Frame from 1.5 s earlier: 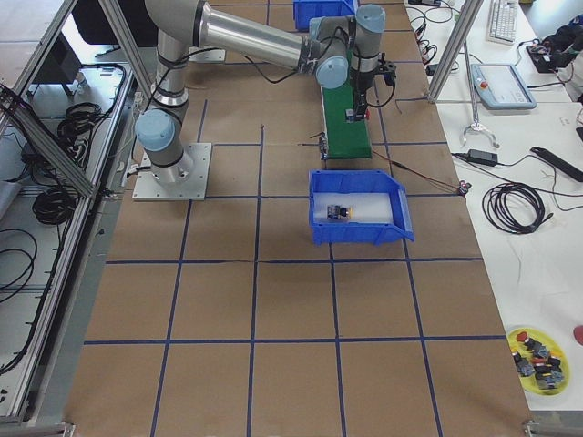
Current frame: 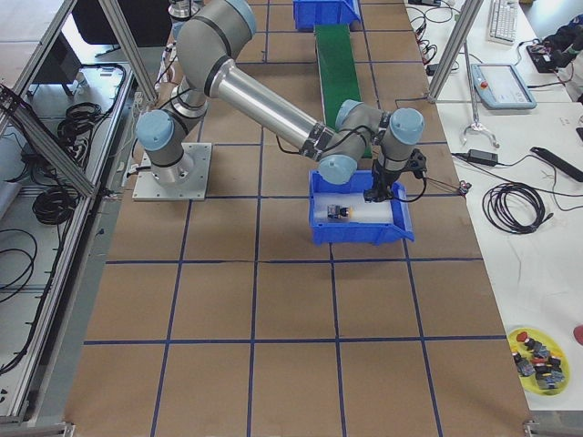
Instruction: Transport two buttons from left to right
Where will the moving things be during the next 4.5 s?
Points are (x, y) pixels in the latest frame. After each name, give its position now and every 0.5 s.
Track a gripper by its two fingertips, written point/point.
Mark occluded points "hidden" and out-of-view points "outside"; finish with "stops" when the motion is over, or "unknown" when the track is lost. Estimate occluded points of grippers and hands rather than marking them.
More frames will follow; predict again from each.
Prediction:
red-capped push button: (376, 195) (375, 200) (374, 205) (373, 209) stops
robot's right gripper: (375, 191)/(378, 202) (372, 200)/(375, 211) (369, 202)/(372, 213) (372, 196)/(378, 216) (377, 182)/(385, 206) (375, 132)/(386, 154) (359, 79)/(362, 99) (318, 52)/(318, 71) (307, 54)/(307, 73) (304, 56)/(303, 74)

